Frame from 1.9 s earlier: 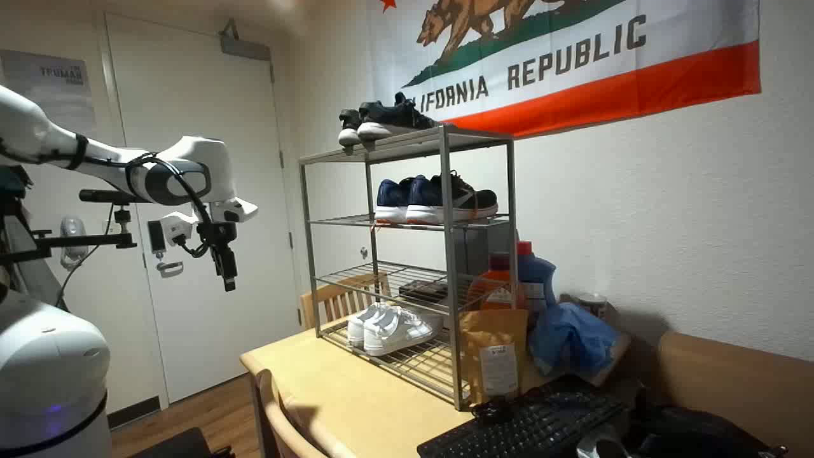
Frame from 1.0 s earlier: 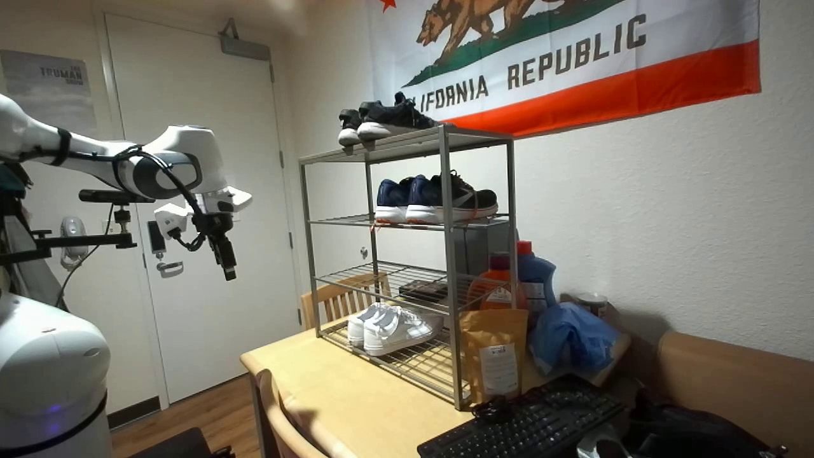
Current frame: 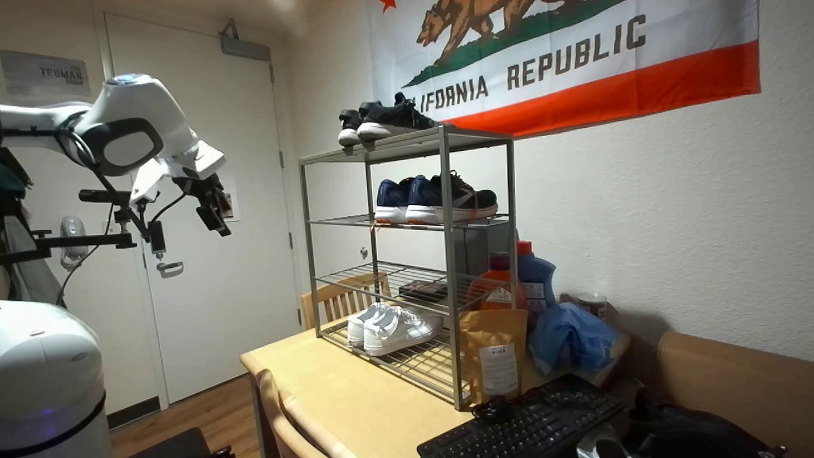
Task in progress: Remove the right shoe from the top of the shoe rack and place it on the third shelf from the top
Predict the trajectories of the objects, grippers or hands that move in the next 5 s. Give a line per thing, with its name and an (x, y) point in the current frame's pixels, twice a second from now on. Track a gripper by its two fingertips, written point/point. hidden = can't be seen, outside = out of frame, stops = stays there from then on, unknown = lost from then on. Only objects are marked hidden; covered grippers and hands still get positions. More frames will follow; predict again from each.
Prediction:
gripper: (228, 233)/(227, 210) (236, 237)/(240, 213) (247, 219)/(251, 192) (259, 193)/(262, 163) (277, 162)/(279, 128) (300, 145)/(303, 110) (306, 147)/(309, 111) (303, 138)/(305, 102) (315, 134)/(320, 98) (326, 110)/(331, 72) (335, 111)/(345, 75)

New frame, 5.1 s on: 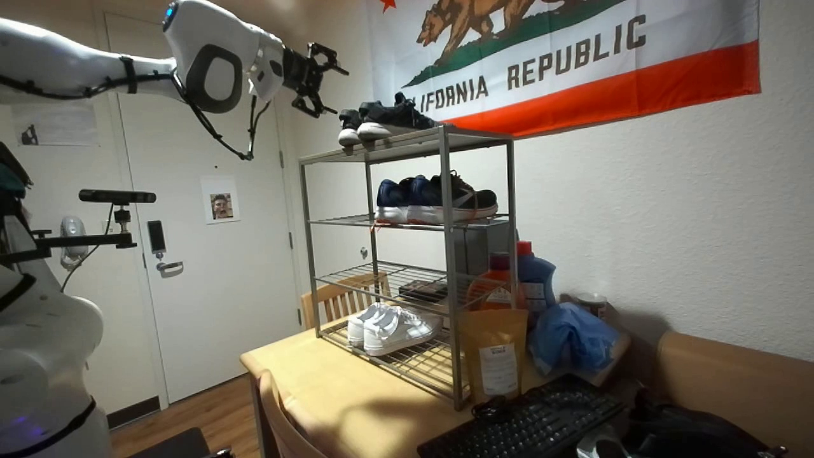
black sneaker with white sole: (397, 121) (397, 121) (397, 121) (397, 121) (397, 121) (397, 120) (399, 119) (403, 119) (402, 116) (394, 112) (380, 114)
gripper: (337, 111)/(346, 75) (337, 120)/(347, 85) (338, 131)/(348, 97) (341, 126)/(351, 93) (356, 120)/(367, 87) (357, 117)/(367, 86) (364, 112)/(368, 99) (365, 109)/(368, 101) (363, 104)/(366, 95) (351, 100)/(354, 91) (333, 102)/(336, 92)

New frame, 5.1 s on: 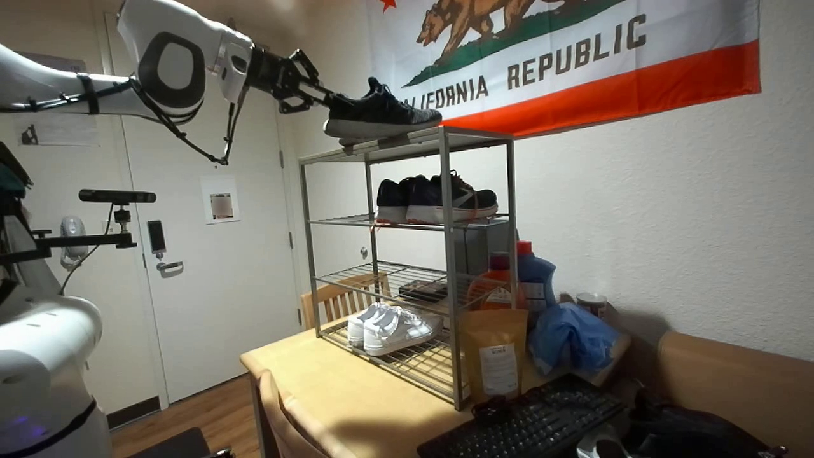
black sneaker with white sole: (376, 114) (364, 118) (353, 120) (345, 121) (340, 124) (336, 128) (333, 130) (329, 131) (325, 131) (322, 133) (319, 135)
gripper: (329, 104)/(331, 95) (314, 107)/(316, 98) (301, 105)/(304, 96) (295, 106)/(297, 97) (288, 113)/(290, 103) (282, 117)/(285, 107) (277, 119)/(279, 110) (273, 119)/(276, 110) (270, 119)/(272, 109) (265, 119)/(268, 110) (262, 122)/(265, 112)

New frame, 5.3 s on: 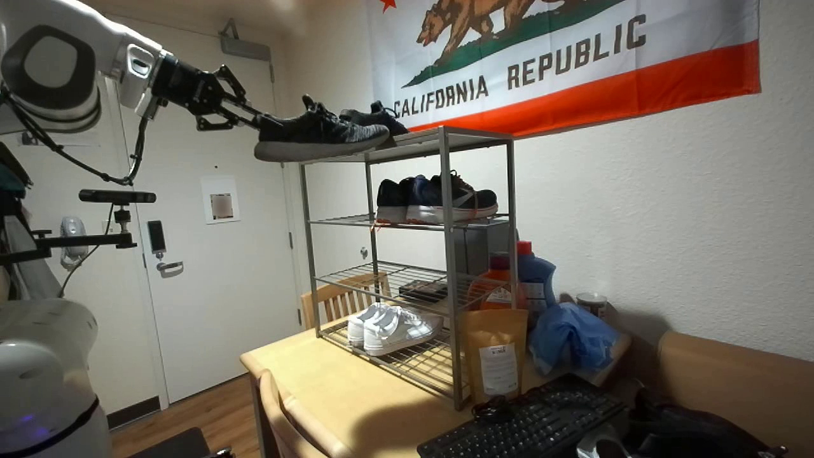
black sneaker with white sole: (317, 136) (297, 165) (290, 174) (300, 190) (310, 205) (324, 214) (335, 219) (344, 224) (352, 228) (360, 238) (362, 249)
gripper: (258, 125)/(262, 116) (252, 127)/(256, 118) (252, 130)/(256, 121) (259, 141)/(263, 132) (273, 160)/(278, 151) (290, 173)/(294, 164) (301, 178)/(304, 170) (307, 190)/(311, 181) (318, 188)/(321, 180) (326, 203)/(329, 195) (330, 216)/(333, 208)

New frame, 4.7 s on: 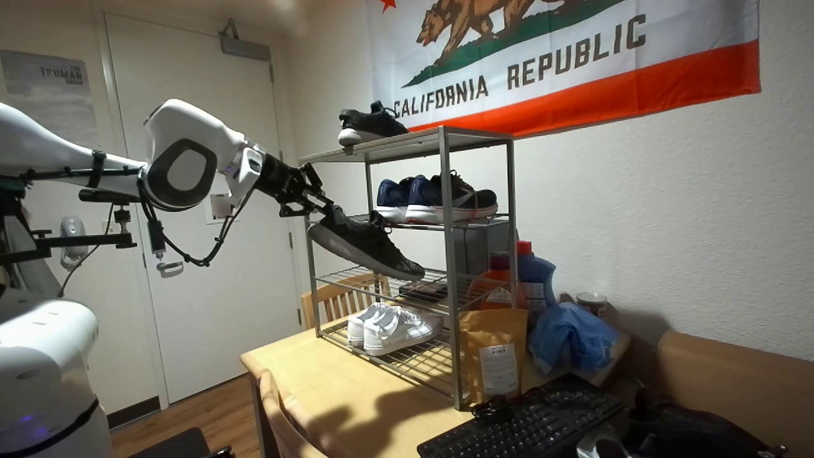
black sneaker with white sole: (364, 246) (360, 253) (358, 257) (352, 256) (354, 254) (363, 257) (373, 261) (375, 260) stops
gripper: (328, 212)/(331, 204) (330, 217)/(334, 210) (329, 224)/(332, 216) (321, 225)/(324, 218) (325, 224)/(327, 217) (337, 237)/(339, 230) (343, 240)/(344, 233) (347, 237)/(349, 229) (348, 237)/(350, 229) (354, 232)/(355, 225) (358, 234)/(360, 227)

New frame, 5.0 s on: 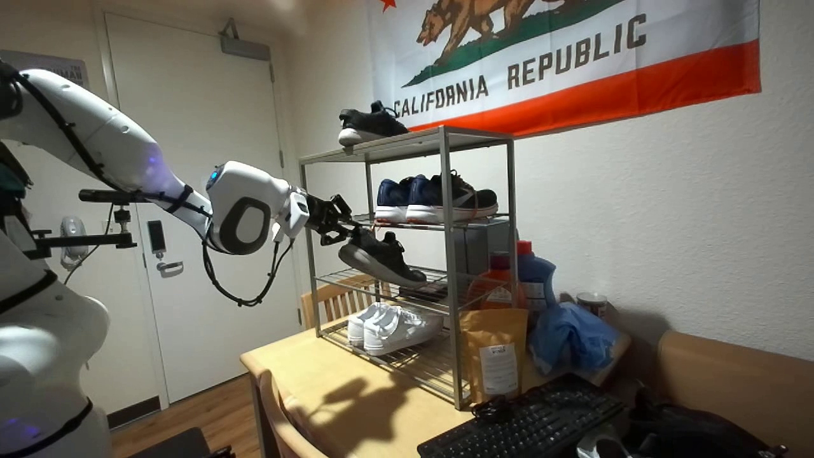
black sneaker with white sole: (380, 260) (386, 265) (391, 270) (393, 273) (397, 270) (401, 270) stops
gripper: (358, 234)/(360, 227) (359, 239)/(360, 232) (359, 266)/(361, 259) (360, 265)/(362, 258) (365, 258)/(367, 251) (370, 255)/(372, 248) (373, 262)/(375, 256) (372, 263)/(374, 257) (370, 266)/(375, 253) (362, 271)/(371, 243) (342, 274)/(355, 247)

